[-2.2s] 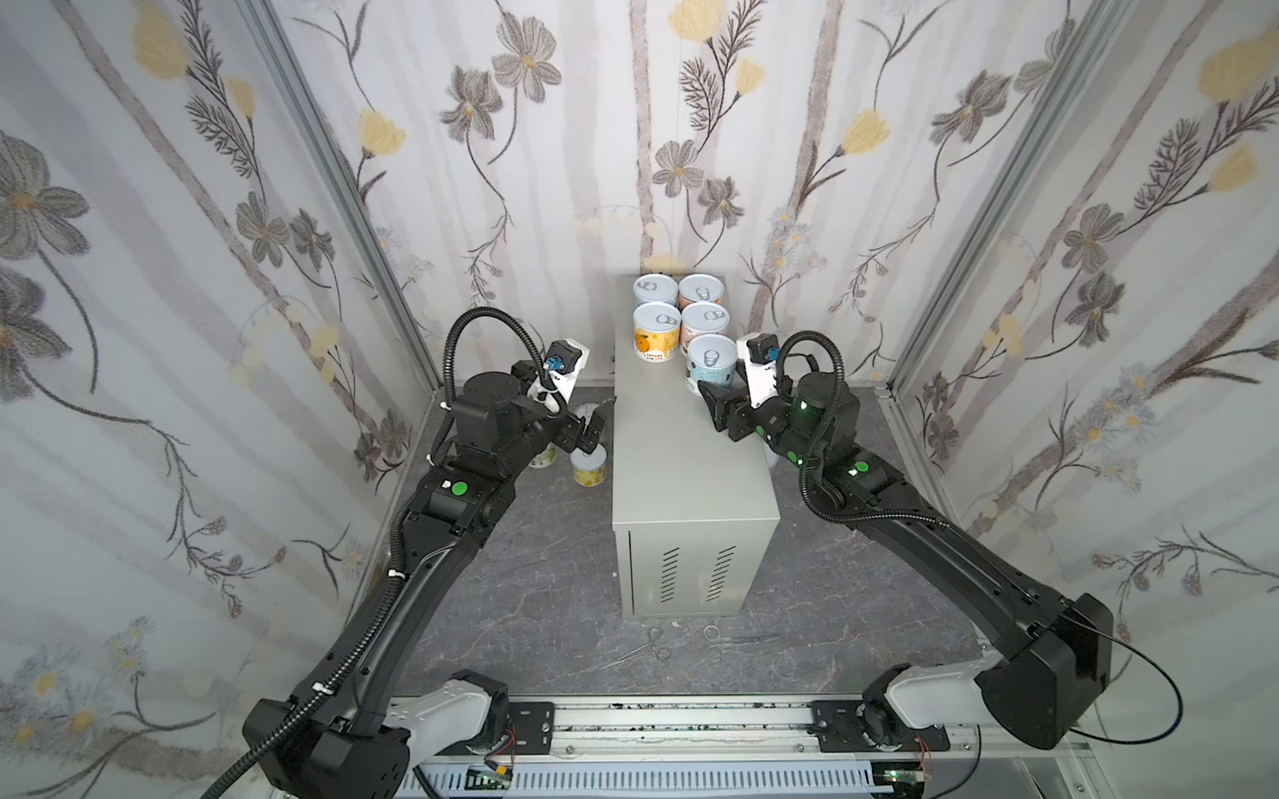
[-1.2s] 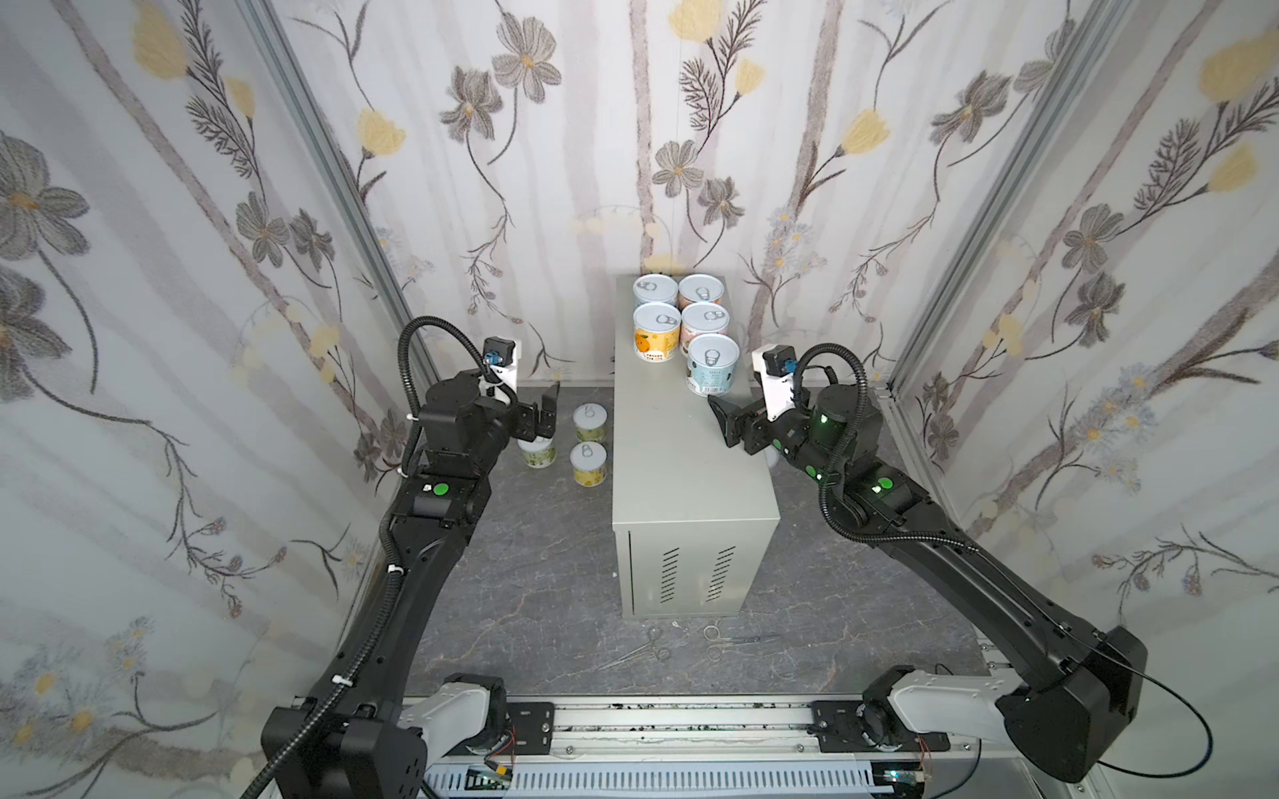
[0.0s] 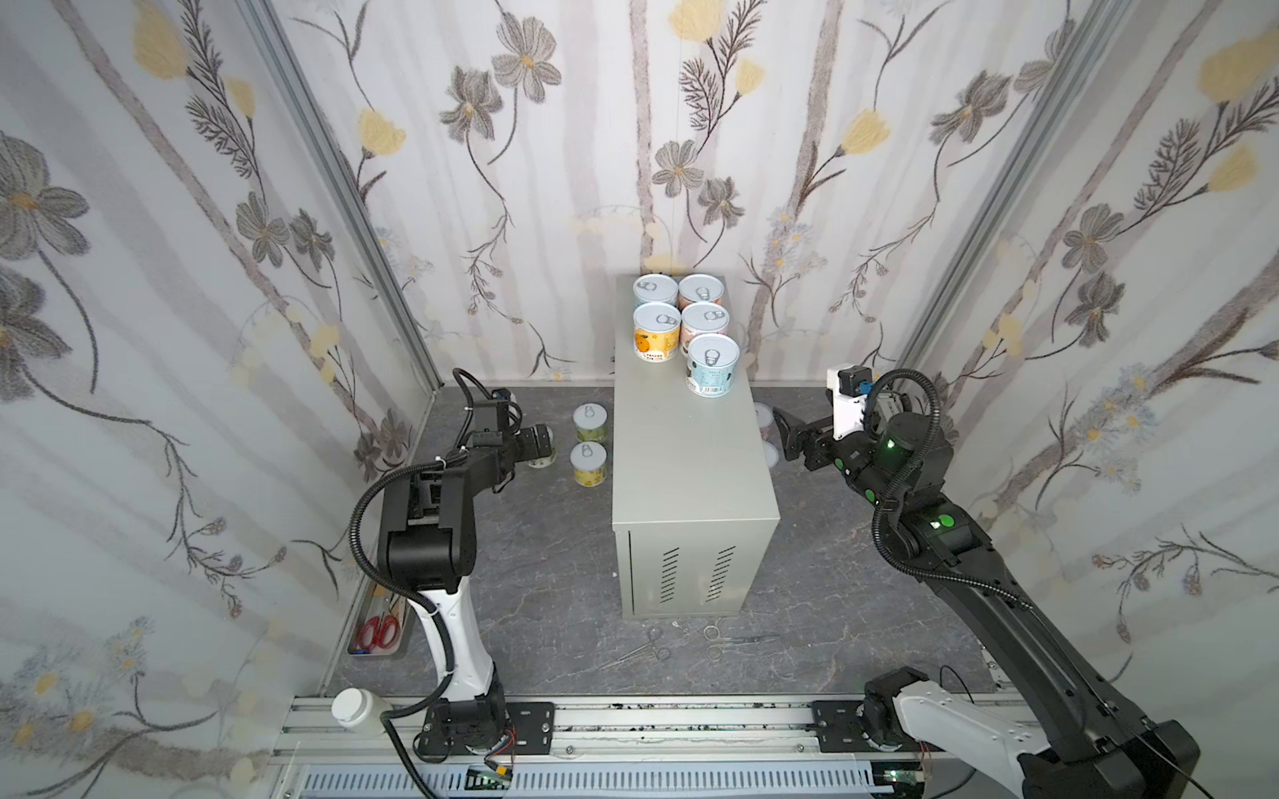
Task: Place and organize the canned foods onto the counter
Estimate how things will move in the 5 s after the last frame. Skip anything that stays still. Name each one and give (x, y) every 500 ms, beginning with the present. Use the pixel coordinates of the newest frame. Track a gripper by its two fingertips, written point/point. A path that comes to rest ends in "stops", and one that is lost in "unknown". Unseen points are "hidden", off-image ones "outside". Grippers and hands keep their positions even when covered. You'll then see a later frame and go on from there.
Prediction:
green-label can: (538, 447) (541, 447) (546, 445) (548, 445) (548, 445) (547, 445) (544, 437) (536, 407) (539, 386) (542, 364) (572, 363)
robot's left gripper: (505, 443)/(546, 436) (515, 436)/(557, 432) (523, 434)/(564, 432) (527, 439)/(568, 438) (527, 444)/(565, 443) (531, 451)/(562, 450) (528, 445)/(557, 446) (514, 415)/(546, 416) (502, 383)/(539, 387) (511, 368)/(551, 376) (558, 370)/(595, 383)
robot's right gripper: (775, 410)/(825, 392) (764, 407)/(811, 390) (761, 405)/(807, 389) (761, 405)/(806, 388) (762, 407)/(806, 390) (766, 405)/(811, 388) (773, 403)/(820, 385) (778, 397)/(824, 374) (767, 400)/(810, 369) (744, 416)/(784, 378) (747, 422)/(787, 383)

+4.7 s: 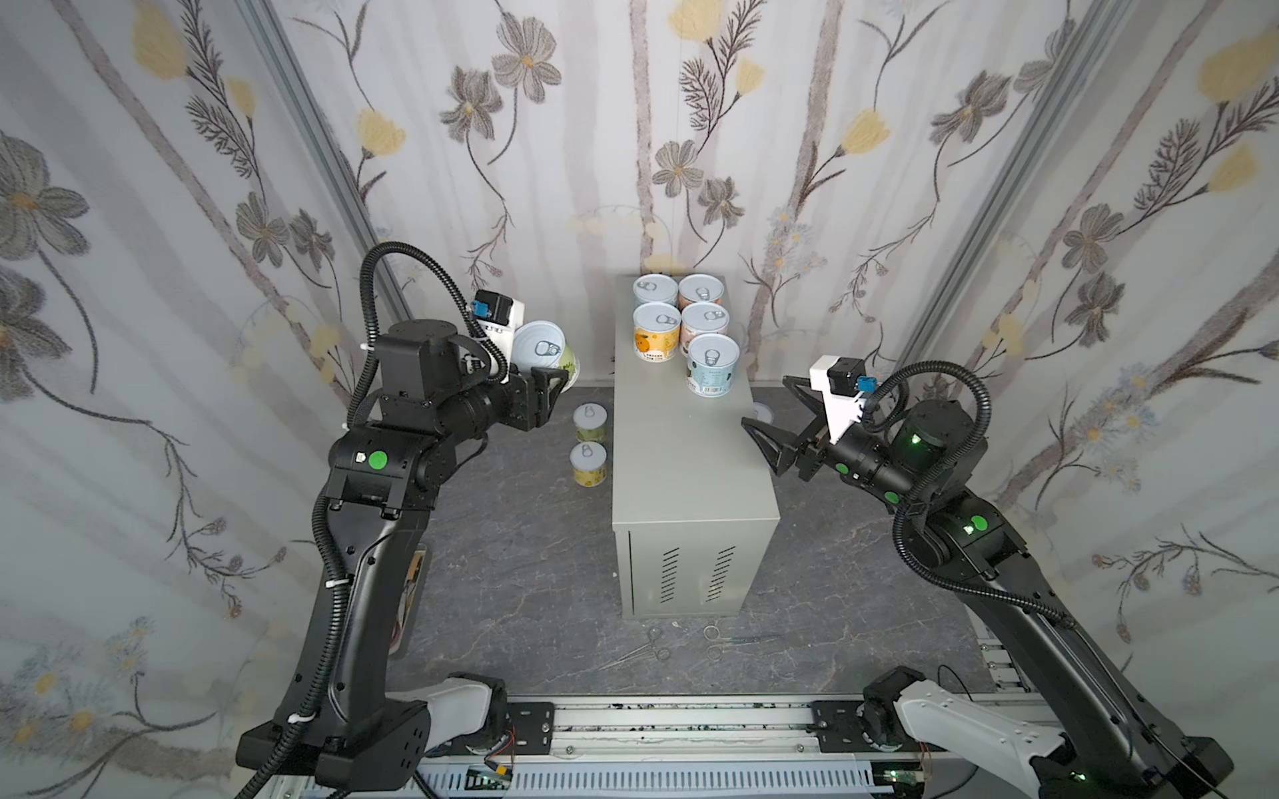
green-label can: (544, 356) (591, 368) (632, 377) (644, 375) (652, 372) stops
robot's left gripper: (528, 365)/(567, 376) (575, 375)/(612, 390) (609, 382)/(645, 400) (625, 379)/(659, 398) (633, 374)/(667, 394) (636, 372)/(670, 392) (636, 376)/(671, 398) (612, 381)/(658, 416) (583, 360)/(633, 397) (619, 347)/(652, 384) (632, 353)/(658, 383)
robot's right gripper: (743, 420)/(783, 382) (747, 425)/(787, 386) (750, 424)/(792, 387) (741, 422)/(784, 389) (735, 415)/(778, 384) (732, 411)/(774, 380) (729, 411)/(771, 380) (725, 402)/(767, 370) (711, 386)/(754, 354) (700, 385)/(740, 355) (699, 384)/(735, 357)

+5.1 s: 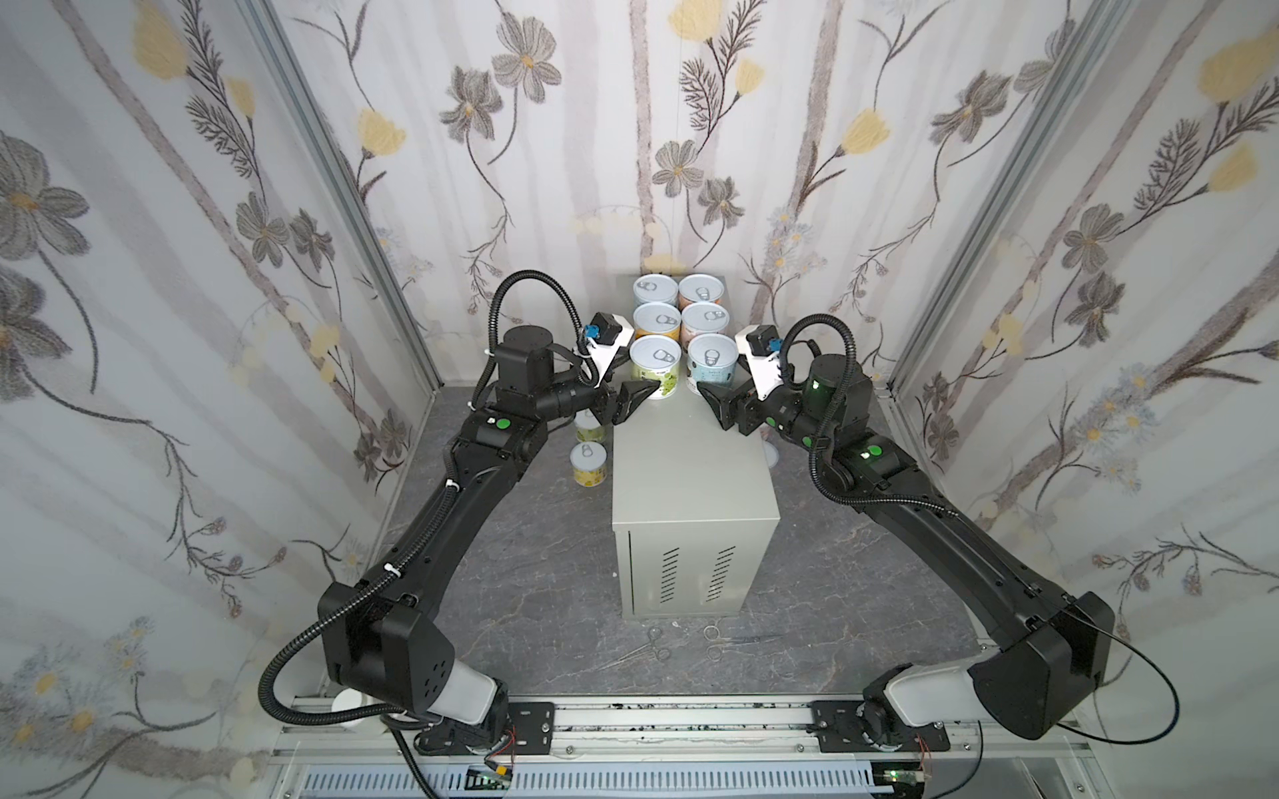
robot's left gripper: (634, 354)/(658, 382) (637, 355)/(659, 382) (639, 354)/(661, 381) (639, 355)/(662, 381) (640, 355)/(663, 381) (641, 354)/(664, 379) (639, 353)/(663, 379) (636, 353)/(663, 382) (628, 348)/(662, 384) (604, 337)/(647, 374) (566, 356)/(611, 383)
robot's right gripper: (699, 384)/(735, 357) (699, 384)/(733, 359) (699, 382)/(731, 358) (698, 382)/(730, 358) (698, 381)/(731, 357) (698, 381)/(731, 356) (698, 380)/(730, 356) (697, 381)/(730, 356) (709, 387)/(754, 353) (803, 414)/(853, 404) (778, 451)/(819, 452)

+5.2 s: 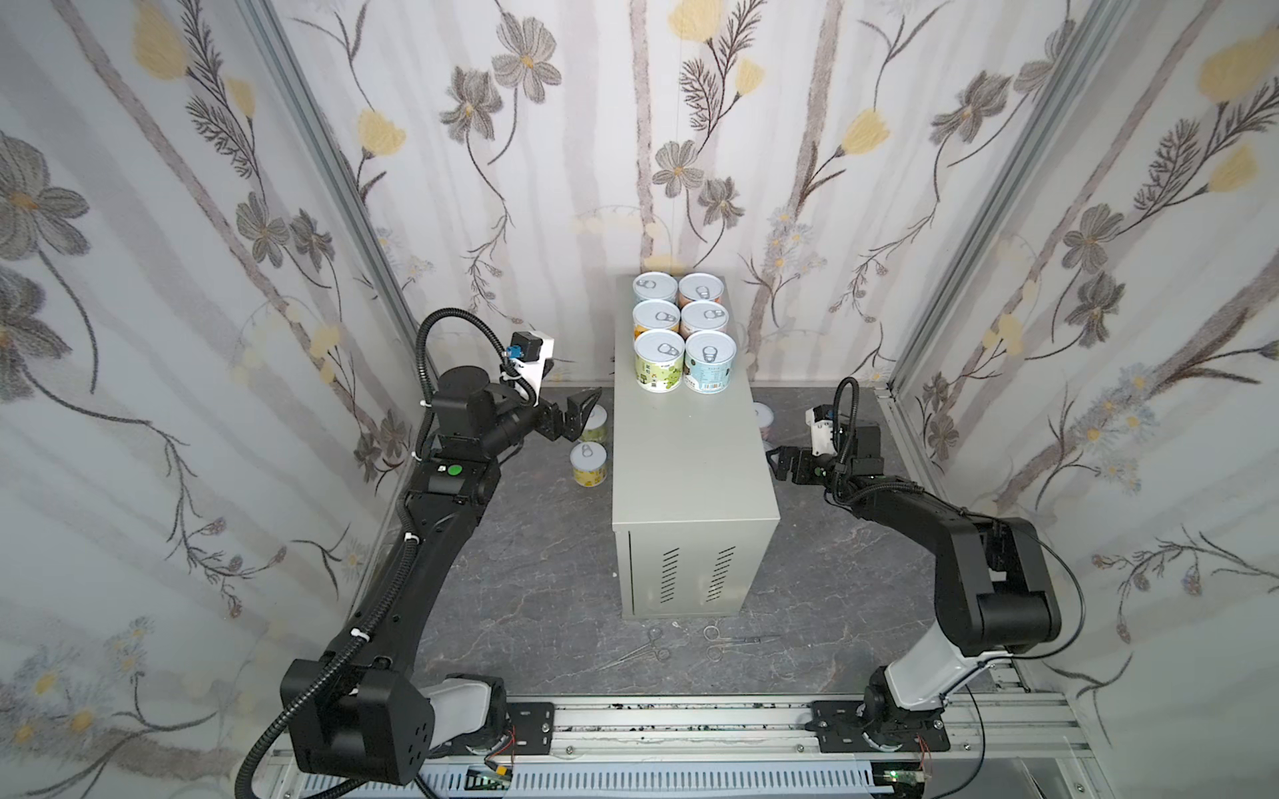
salmon-pink can: (763, 461) (763, 461) hidden hidden hidden hidden (814, 416) (787, 409) (744, 411) (729, 409) (726, 409)
robot's left gripper: (552, 363)/(599, 389) (542, 372)/(589, 396) (545, 369)/(592, 394) (545, 365)/(592, 391) (544, 364)/(591, 390) (545, 366)/(592, 394) (534, 374)/(585, 406) (530, 389)/(581, 422) (535, 400)/(584, 433) stops
robot's right gripper: (767, 454)/(805, 456) (740, 456)/(776, 455) (734, 461)/(770, 456) (738, 454)/(769, 449) (743, 456)/(772, 451) (775, 437)/(809, 433) (806, 397)/(847, 392) (764, 400)/(806, 386) (723, 410)/(763, 392) (704, 405)/(745, 385) (698, 413)/(745, 389)

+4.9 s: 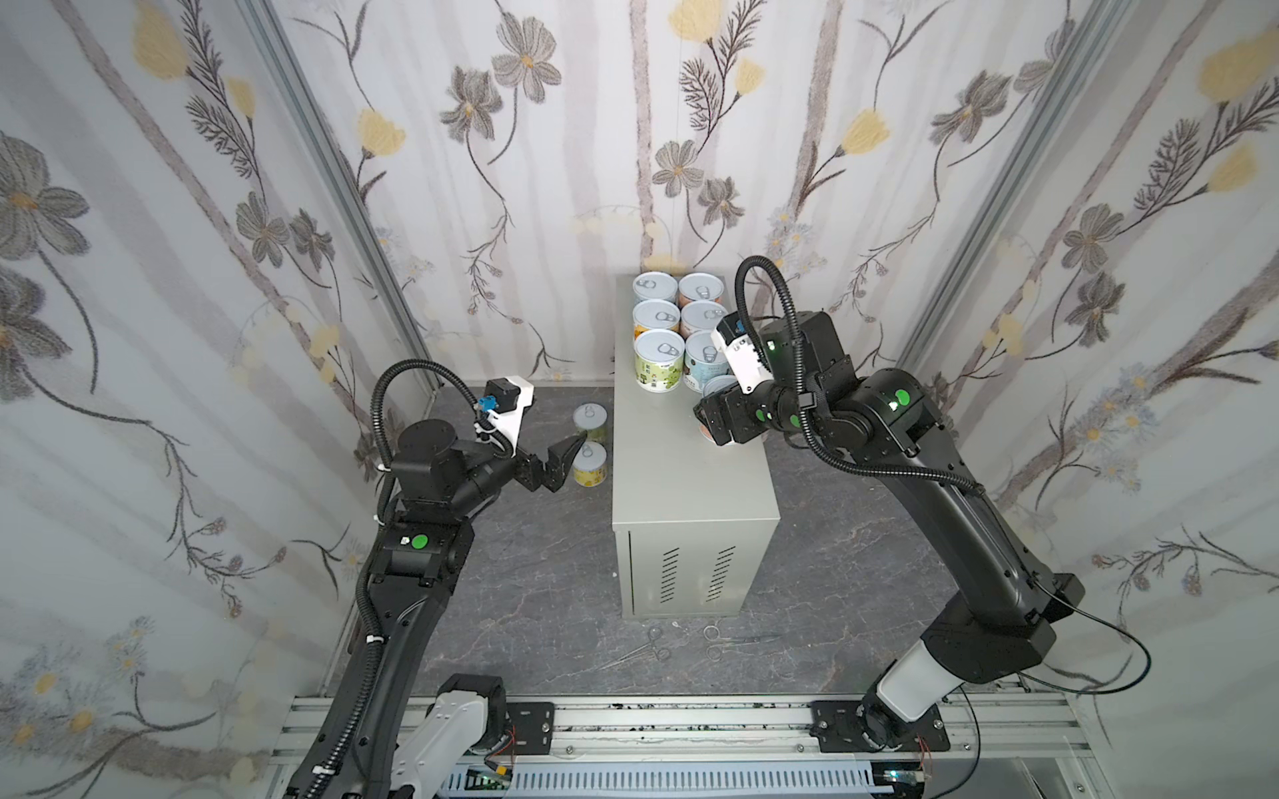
robot's left gripper: (535, 400)/(584, 432) (538, 400)/(586, 433) (535, 398)/(585, 431) (535, 399)/(584, 430) (536, 400)/(585, 431) (532, 401)/(582, 431) (532, 401)/(582, 431) (532, 402)/(582, 432) (532, 403)/(582, 433) (526, 409)/(577, 435) (526, 429)/(575, 442)
robot's right gripper: (697, 410)/(744, 386) (713, 441)/(764, 412) (712, 449)/(761, 418) (706, 431)/(748, 406) (708, 423)/(748, 402) (706, 418)/(744, 397) (702, 417)/(740, 396) (700, 415)/(738, 395) (697, 416)/(738, 394) (697, 423)/(746, 395) (750, 435)/(803, 406)

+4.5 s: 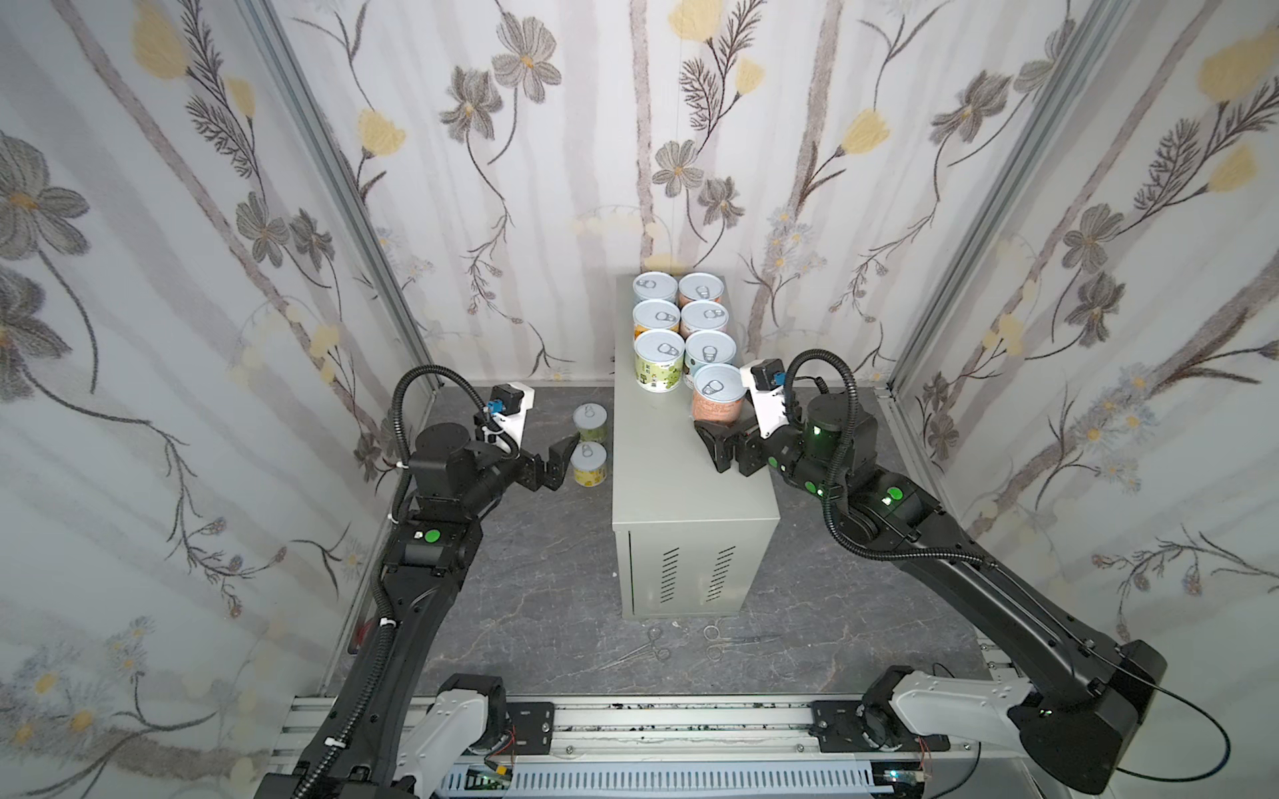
yellow-label can: (588, 463) (588, 463) (588, 463) (588, 463) (588, 463) (589, 465) (588, 466) (583, 466) (577, 467) (564, 444) (550, 410)
robot's left gripper: (526, 409)/(577, 435) (526, 429)/(575, 442) (538, 438)/(585, 445) (557, 447)/(602, 452) (570, 452)/(613, 456) (571, 451)/(613, 456) (572, 454)/(609, 459) (573, 461)/(605, 464) (567, 466)/(598, 469) (551, 432)/(586, 437) (540, 394)/(581, 402)
robot's right gripper: (697, 423)/(746, 395) (750, 435)/(803, 406) (822, 427)/(884, 414) (828, 431)/(886, 424) (823, 426)/(875, 420) (811, 422)/(859, 417) (803, 408)/(849, 401) (805, 408)/(850, 400) (805, 399)/(850, 389) (798, 387)/(836, 361) (756, 419)/(781, 372)

